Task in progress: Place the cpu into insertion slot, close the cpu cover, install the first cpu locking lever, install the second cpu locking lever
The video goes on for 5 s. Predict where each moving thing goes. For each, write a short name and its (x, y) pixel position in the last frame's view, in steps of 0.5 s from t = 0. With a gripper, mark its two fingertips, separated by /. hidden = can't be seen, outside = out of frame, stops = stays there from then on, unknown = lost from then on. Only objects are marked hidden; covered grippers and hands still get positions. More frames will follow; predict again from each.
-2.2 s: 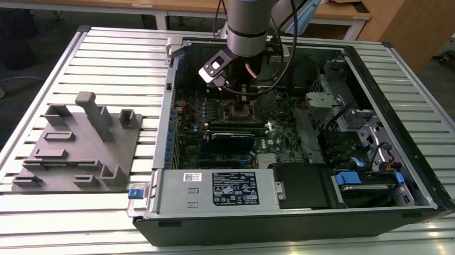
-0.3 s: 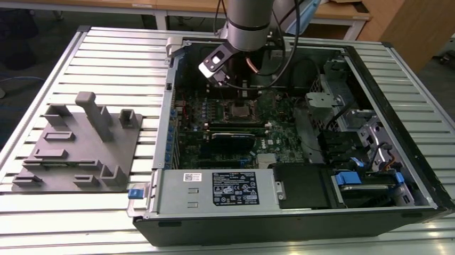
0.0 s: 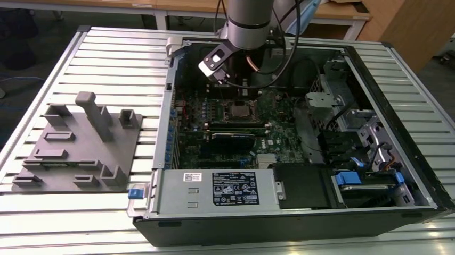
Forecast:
gripper: (240, 108)/(240, 108) (240, 107)/(240, 107) (240, 105)/(240, 105) (240, 104)/(240, 103) (241, 102)/(241, 102) (241, 101)/(241, 101) stops

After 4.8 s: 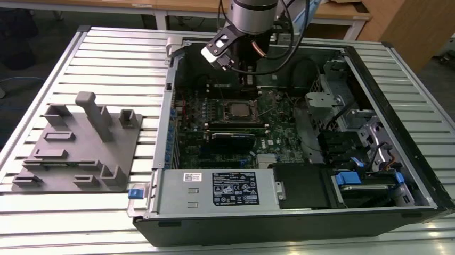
gripper: (243, 100)/(243, 100) (246, 100)/(246, 100) (250, 100)/(250, 100) (254, 100)/(254, 100) (258, 100)/(258, 100) (258, 100)/(258, 100) (258, 99)/(258, 99) (259, 99)/(259, 99) (262, 99)/(262, 99) (266, 99)/(266, 99) (270, 99)/(270, 99)

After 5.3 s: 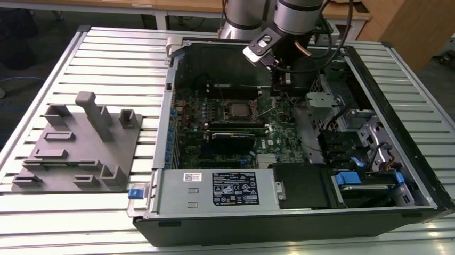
gripper: (273, 99)/(273, 99) (277, 99)/(277, 99) (280, 99)/(280, 99) (282, 99)/(282, 99) (282, 100)/(282, 100) (281, 102)/(281, 102) (281, 103)/(281, 103) (279, 103)/(279, 103) (275, 103)/(274, 103) (270, 103)/(270, 103) (263, 103)/(263, 102)

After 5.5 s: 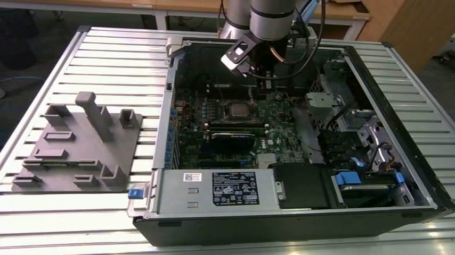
metal cpu locking lever: (257, 106) (256, 106) (255, 106) (253, 107) (252, 108) (250, 108) (249, 109) (247, 110) (245, 111) (244, 112) (242, 113)
gripper: (260, 103)/(260, 102) (258, 103)/(258, 103) (255, 103)/(255, 103) (254, 103)/(254, 103) (251, 103)/(251, 103) (248, 105)/(248, 105) (243, 106)/(243, 106) (240, 108)/(240, 108) (236, 109)/(236, 109) stops

